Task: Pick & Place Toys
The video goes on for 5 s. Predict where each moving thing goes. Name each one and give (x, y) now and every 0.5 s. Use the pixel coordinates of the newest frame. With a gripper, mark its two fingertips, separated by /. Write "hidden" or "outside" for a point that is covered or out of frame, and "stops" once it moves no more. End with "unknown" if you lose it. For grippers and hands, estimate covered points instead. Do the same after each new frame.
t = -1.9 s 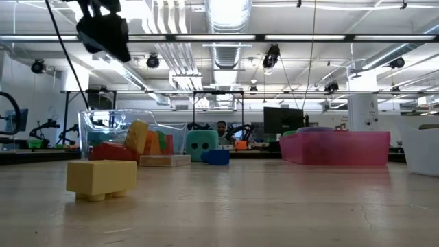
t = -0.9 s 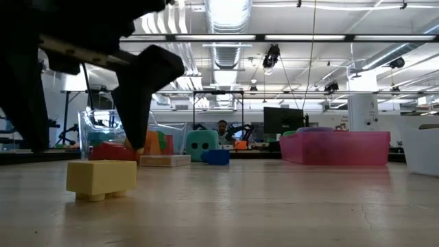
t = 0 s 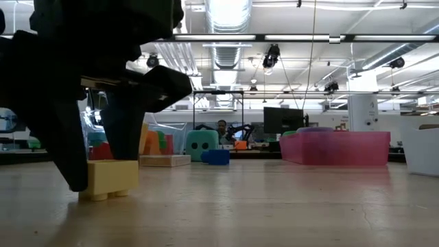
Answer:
yellow toy block: (106, 180) (105, 144) (119, 112) (155, 85) (148, 98) (135, 119) (126, 128) (117, 134) (118, 131) (119, 128) (121, 122)
robot's left gripper: (126, 181)/(86, 189) (124, 180)/(90, 187) (152, 71)/(134, 66) (180, 61)/(189, 54) (139, 101)/(150, 101) (131, 122)/(140, 123) (123, 130)/(132, 131) (114, 135)/(123, 137) (114, 134)/(123, 136) (115, 130)/(125, 131) (110, 126)/(133, 127)

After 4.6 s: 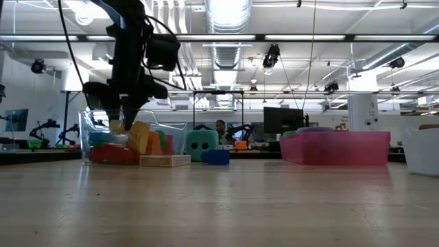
yellow toy block: (119, 127) (122, 121) (125, 116) (99, 139) (99, 139) (99, 139) (99, 139) (99, 139) (89, 139) (82, 139) (82, 139)
clear plastic bin of blocks: (132, 137) (132, 137) (132, 137) (132, 137) (132, 137) (132, 137) (132, 137) (132, 137) (126, 137) stops
robot's left gripper: (115, 129)/(125, 130) (109, 126)/(134, 127) (112, 120)/(138, 118) (113, 115)/(138, 111) (161, 98)/(184, 82) (172, 103)/(180, 97) (166, 104)/(166, 104) (158, 113)/(159, 113) (134, 120)/(134, 120) (125, 117)/(126, 117) (164, 115)/(170, 113)

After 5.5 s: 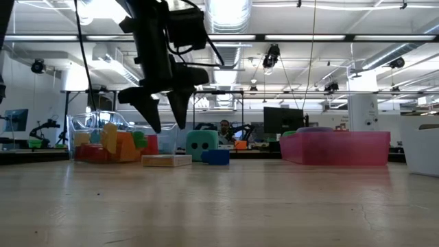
small flat card box: (167, 161) (167, 161) (167, 161) (171, 157) (175, 141) (179, 124) hidden hidden hidden hidden hidden
robot's left gripper: (160, 131)/(182, 127) (153, 144)/(183, 142) (150, 154)/(180, 155) (148, 166)/(178, 166) (151, 166)/(176, 165) (161, 137)/(186, 128) (193, 55)/(207, 22) outside outside outside outside

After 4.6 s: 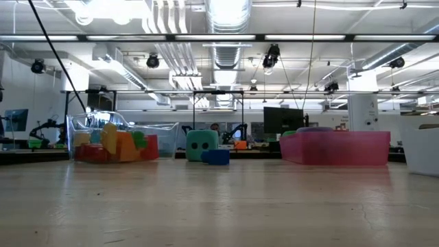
small flat card box: hidden hidden hidden hidden (426, 45) hidden hidden hidden hidden hidden (435, 103)
robot's left gripper: outside outside outside outside (197, 22)/outside (197, 22)/outside (197, 22)/outside (194, 26)/outside stops
robot's right gripper: outside outside outside outside (419, 18)/(418, 24) outside outside outside outside outside outside

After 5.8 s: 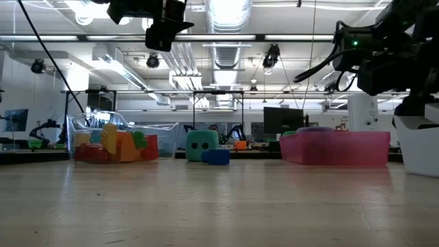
small flat card box: (434, 114) (431, 121) (429, 123) hidden hidden hidden hidden hidden hidden hidden hidden
robot's left gripper: (192, 23)/outside (192, 23)/outside (192, 22)/outside (192, 22)/outside (192, 22)/outside (192, 26)/outside (159, 73)/(177, 46) (158, 87)/(176, 67) (186, 106)/(197, 94) (201, 139)/(216, 135) (205, 144)/(228, 140)
robot's right gripper: outside outside outside outside outside outside (413, 50)/(394, 80) outside/(330, 22) outside/(322, 13) outside/(324, 9) outside/(326, 5)

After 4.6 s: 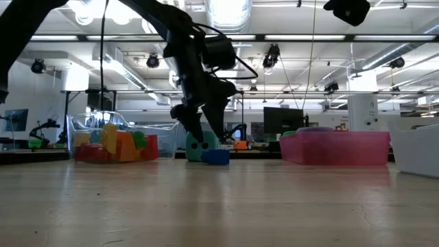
blue toy block: (215, 157) (215, 157) (216, 157) (216, 157) (215, 150) (211, 135) (185, 107) (145, 97) (118, 111) (105, 121) (100, 128)
robot's left gripper: (202, 141)/(220, 136) (205, 144)/(229, 139) (201, 155)/(229, 150) (200, 158)/(229, 153) (204, 158)/(226, 154) (202, 150)/(224, 145) (183, 105)/(202, 99) (136, 94)/(155, 94) (105, 111)/(126, 111) (92, 122)/(115, 123) (87, 131)/(110, 131)

